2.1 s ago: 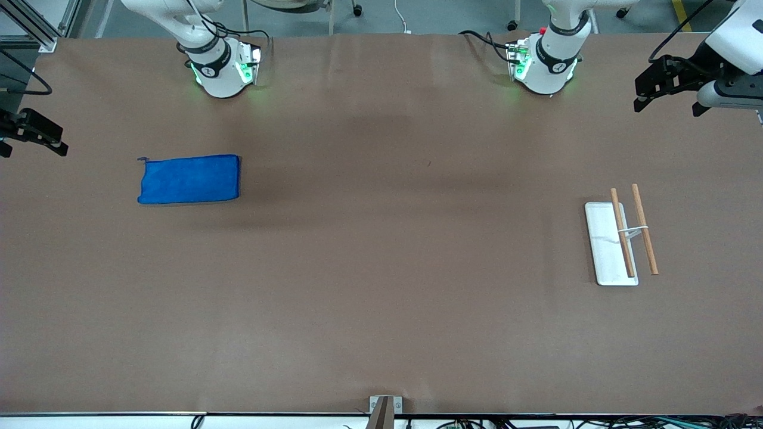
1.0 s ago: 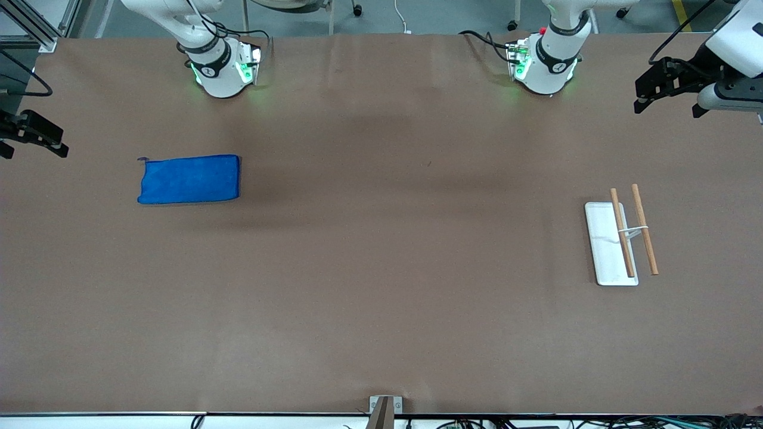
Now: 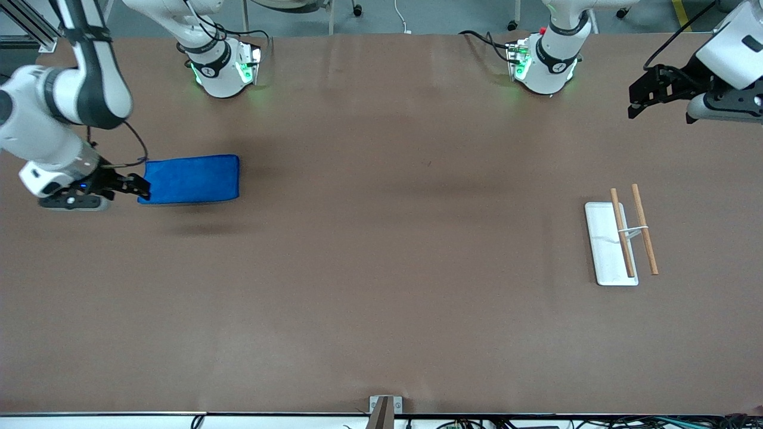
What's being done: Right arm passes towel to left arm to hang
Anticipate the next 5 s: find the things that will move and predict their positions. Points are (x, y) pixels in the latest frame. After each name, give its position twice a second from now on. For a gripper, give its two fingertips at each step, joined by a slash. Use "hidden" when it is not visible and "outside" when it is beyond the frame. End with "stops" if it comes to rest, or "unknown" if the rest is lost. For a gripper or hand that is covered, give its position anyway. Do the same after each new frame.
blue towel: (190, 179) (190, 179) (190, 179) (190, 179) (190, 179) (190, 179) (191, 180) (191, 181) (193, 182) (191, 181) (211, 184)
robot's left gripper: (631, 115)/(684, 120) (627, 127)/(679, 131) (633, 130)/(684, 134) (636, 129)/(688, 133) (633, 129)/(686, 133) (633, 129)/(685, 133) (631, 130)/(684, 135) (624, 146)/(675, 150) (618, 158)/(669, 164) (557, 171)/(593, 185) (499, 188)/(516, 205)
robot's right gripper: (114, 197)/(147, 197) (151, 191)/(179, 191) (163, 186)/(189, 186) (167, 183)/(192, 183) (168, 182)/(193, 182) (171, 180)/(195, 181) (182, 182)/(193, 182) (186, 182)/(190, 182) (178, 179)/(182, 179) (179, 177)/(183, 177) (191, 178)/(194, 177)

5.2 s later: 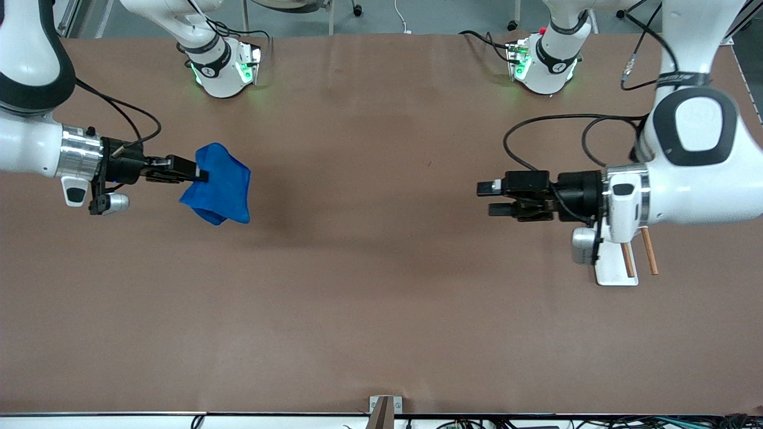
blue towel: (219, 185) (268, 180) (307, 175) (332, 169) (355, 163) (364, 156) (368, 162) (372, 175) (373, 176) (373, 178) (373, 188)
robot's left gripper: (477, 190)/(487, 209) (438, 185)/(431, 202) (400, 177)/(392, 194) (390, 182)/(381, 197) (389, 180)/(377, 195) (380, 183)/(369, 195) (382, 187)/(370, 199) (384, 191)/(374, 200) (391, 199)/(383, 206) (398, 204)/(389, 211) (393, 206)/(392, 207)
robot's right gripper: (207, 178)/(209, 177) (245, 171)/(246, 169) (311, 158)/(310, 156) (341, 147)/(341, 144) (349, 149)/(348, 146) (359, 141)/(358, 138) (364, 151)/(362, 148) (368, 163)/(367, 161) stops

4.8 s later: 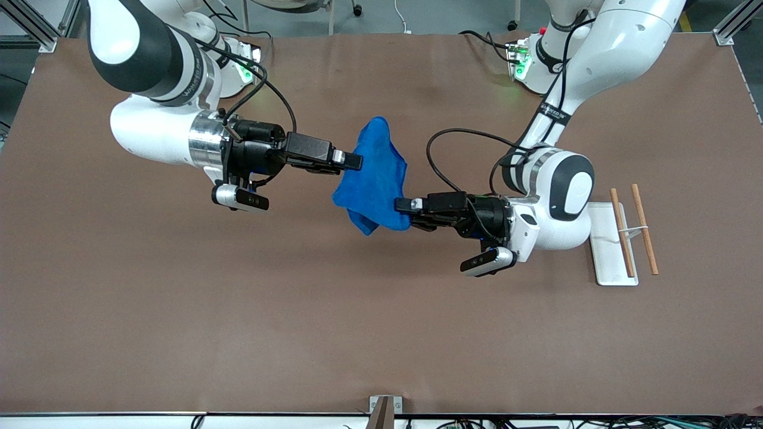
blue towel: (373, 179) (373, 198) (405, 231) (438, 254) (473, 249) (528, 241) (573, 236) (614, 237) (636, 236) (647, 237) (653, 239)
robot's left gripper: (395, 204)/(390, 209) (396, 209)/(396, 210) (408, 225)/(408, 225) (437, 239)/(437, 239) (489, 237)/(490, 236) (535, 233)/(536, 233) (589, 224)/(590, 223) (655, 219)/(656, 218) (679, 222)/(680, 222) (705, 232)/(706, 232) (719, 237)/(720, 238)
robot's right gripper: (366, 165)/(365, 163) (364, 168)/(361, 163) (316, 204)/(320, 190) (236, 245)/(252, 239) (163, 249)/(188, 249) (83, 227)/(117, 227) (53, 175)/(93, 173) (51, 150)/(96, 146) (31, 151)/(80, 146) (36, 166)/(84, 162) (39, 167)/(86, 164)

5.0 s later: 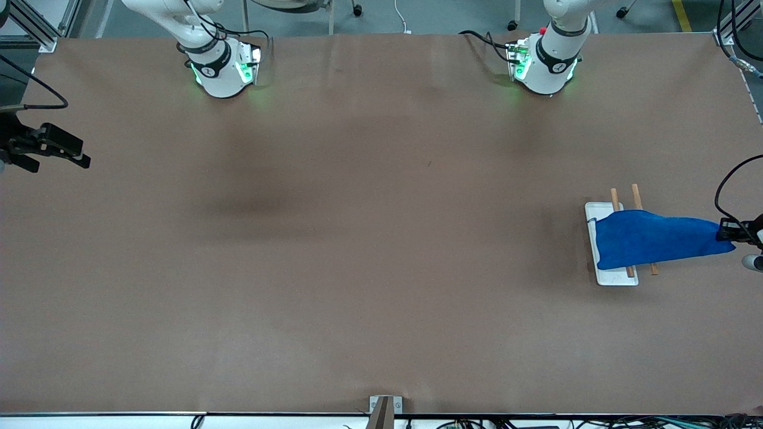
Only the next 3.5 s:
blue towel: (655, 238) (634, 243) (628, 242) stops
robot's left gripper: (719, 237)/(720, 237) (713, 242)/(723, 245) (720, 245)/(762, 256) (734, 238)/outside (694, 206)/(750, 207) (675, 182)/(728, 182) (636, 139)/(687, 141) (627, 125)/(678, 127)

